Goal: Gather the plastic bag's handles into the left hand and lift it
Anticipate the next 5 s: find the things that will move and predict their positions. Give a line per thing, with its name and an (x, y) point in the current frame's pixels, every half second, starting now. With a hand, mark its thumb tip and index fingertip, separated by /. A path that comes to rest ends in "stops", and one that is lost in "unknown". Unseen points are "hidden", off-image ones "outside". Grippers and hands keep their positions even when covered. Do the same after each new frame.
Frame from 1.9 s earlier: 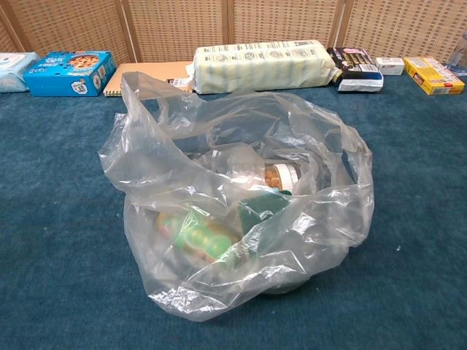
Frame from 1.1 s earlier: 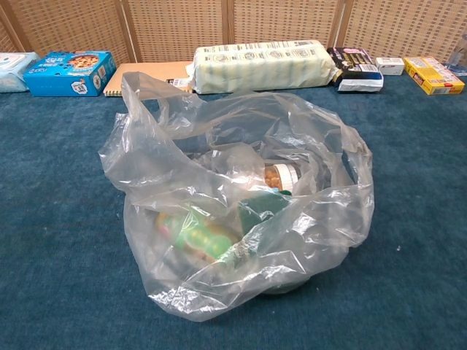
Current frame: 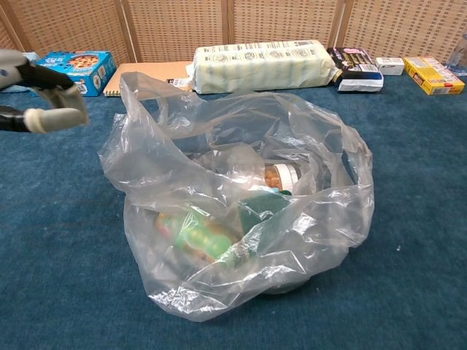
clear plastic bag: (237, 197) (239, 197) (241, 198) (244, 197) (245, 176) (215, 143) (220, 164) (225, 174) (224, 173) (215, 168) (204, 162)
left robot hand: (82, 116)/(87, 120) (149, 123)/(142, 109) (183, 63)/(191, 91) (194, 0)/(249, 50) (109, 0)/(226, 36) (26, 0)/(91, 0) (54, 0)/(157, 26) (74, 0)/(191, 40) (61, 0)/(184, 43) (22, 0)/(157, 45) (0, 0)/(124, 35)

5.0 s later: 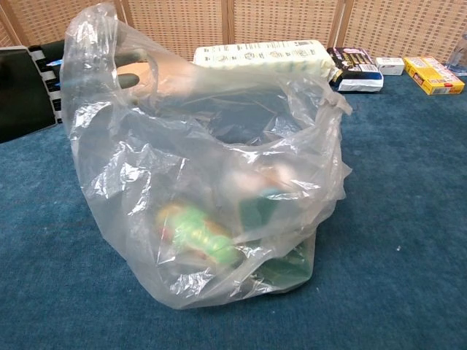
clear plastic bag: (204, 162) (210, 174) (225, 175) (241, 162) (223, 137) (214, 143) (215, 159) (222, 164) (223, 166) (221, 158) (202, 138)
left robot hand: (0, 0)/(124, 35) (26, 0)/(143, 63) (82, 0)/(191, 52) (88, 0)/(215, 0) outside (40, 0)/(113, 0) (69, 0)/(159, 25) (106, 0)/(227, 6) (130, 0)/(237, 41) (125, 0)/(219, 7) outside

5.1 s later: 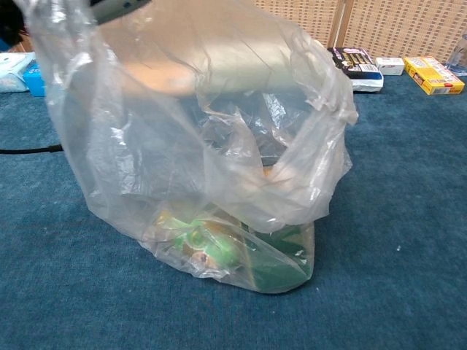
clear plastic bag: (197, 133) (186, 126) (190, 127) (204, 130) (215, 132) (210, 135) (208, 140) (211, 138) (209, 135) (203, 131) (215, 137)
right robot hand: outside outside outside (460, 151)/(447, 52) (393, 126)/(385, 30) (382, 101)/(379, 19) (375, 65)/(372, 0) (343, 81)/(343, 7) (354, 123)/(341, 44) (411, 128)/(401, 52) (383, 19)/(390, 0)

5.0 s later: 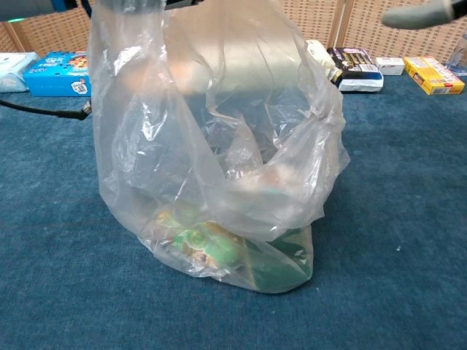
clear plastic bag: (215, 137) (219, 134) (214, 131) (211, 131) (214, 131) (213, 130) (215, 128) (218, 126) (232, 124) (228, 124) (235, 125)
right robot hand: (383, 19)/(390, 0) (332, 66)/(336, 0) (347, 115)/(336, 26) (418, 106)/(403, 12) (388, 119)/(374, 24) (340, 82)/(333, 7) (317, 16)/(328, 0) (321, 0)/(336, 0) outside outside outside

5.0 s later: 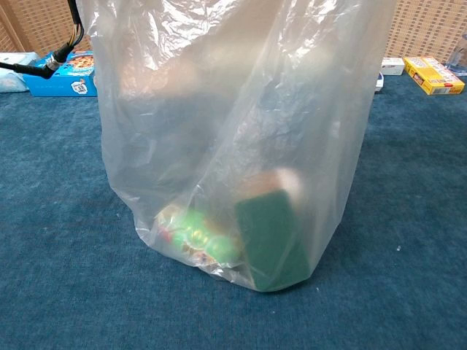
clear plastic bag: (235, 125) (233, 125) (236, 127) (239, 128) (244, 129) (248, 129) (244, 129) (238, 129) (234, 128) (226, 126) (217, 120)
green and yellow sponge: (271, 240) (271, 240) (271, 240) (271, 240) (270, 240) (269, 240) (268, 238) (268, 238) (268, 237) (267, 234) (260, 224)

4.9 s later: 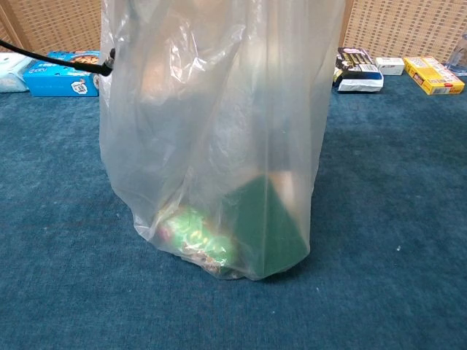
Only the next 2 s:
clear plastic bag: (217, 122) (216, 114) (220, 101) (240, 74) (252, 62)
green nesting doll: (198, 238) (200, 235) (208, 224) (232, 181) (239, 156)
green and yellow sponge: (262, 227) (251, 212) (246, 190) (256, 137) (269, 109)
pill bottle with white cap: (267, 192) (264, 189) (262, 175) (273, 132) (292, 108)

